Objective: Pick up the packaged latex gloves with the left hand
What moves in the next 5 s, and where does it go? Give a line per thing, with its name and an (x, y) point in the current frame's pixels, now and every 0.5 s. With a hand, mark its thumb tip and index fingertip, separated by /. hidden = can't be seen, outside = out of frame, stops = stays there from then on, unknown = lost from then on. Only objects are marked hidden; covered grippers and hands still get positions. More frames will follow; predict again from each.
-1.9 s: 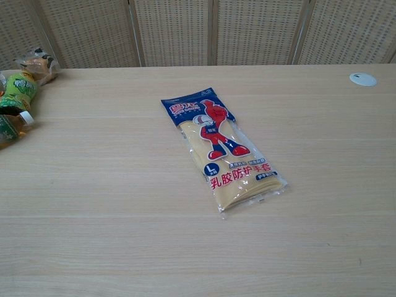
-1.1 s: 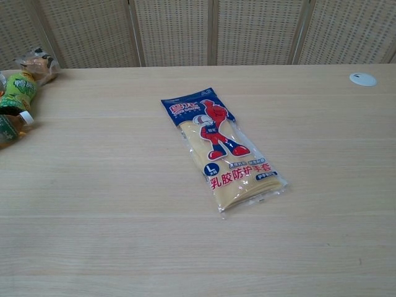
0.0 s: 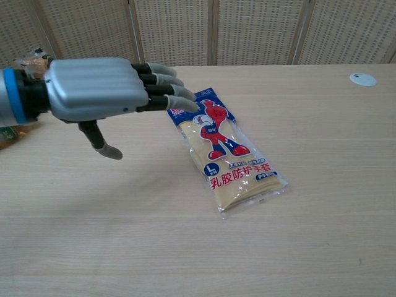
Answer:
left robot hand: (121, 157)/(197, 110) (157, 172)/(229, 134) (180, 177)/(247, 142) (192, 190)/(254, 154) (181, 203)/(240, 162) (155, 186)/(216, 145) (183, 199)/(237, 152) (175, 201)/(229, 153) (185, 193)/(237, 143) (181, 207)/(232, 160) (174, 204)/(225, 159)

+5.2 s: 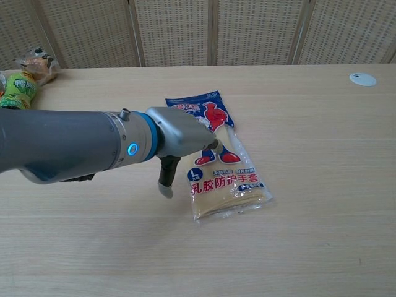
packaged latex gloves: (215, 156) (215, 156) (184, 179) (163, 196) (163, 196) (163, 196) (163, 196) (163, 196) (163, 196) (162, 195) (150, 179)
left robot hand: (170, 197)/(220, 152) (189, 206)/(240, 160) (157, 210)/(195, 177) (154, 200)/(200, 176) (147, 196)/(225, 180) (119, 197)/(204, 190) (90, 196)/(171, 197) (102, 208)/(181, 215) (110, 217)/(185, 226) (120, 222)/(177, 236) (117, 207)/(154, 216)

